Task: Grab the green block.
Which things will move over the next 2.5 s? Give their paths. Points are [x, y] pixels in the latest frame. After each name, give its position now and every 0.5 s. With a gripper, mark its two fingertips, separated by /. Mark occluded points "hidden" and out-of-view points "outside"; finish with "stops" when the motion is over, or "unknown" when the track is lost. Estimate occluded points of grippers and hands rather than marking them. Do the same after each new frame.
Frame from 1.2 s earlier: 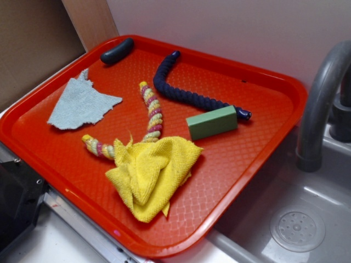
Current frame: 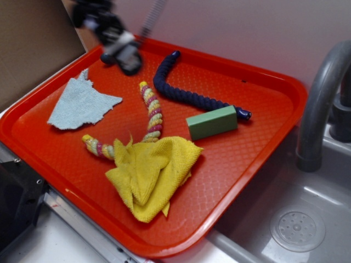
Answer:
green block: [212, 123] [212, 123] [212, 123] [211, 120] [198, 103] [171, 73]
dark blue rope: [186, 95] [186, 95] [186, 95] [191, 93] [195, 90] [195, 90]
robot's right gripper: [136, 50]/[153, 67] [197, 80]/[210, 103] [211, 107]/[223, 134] [223, 120]/[234, 148] [224, 125]/[231, 140] [172, 72]/[183, 83]

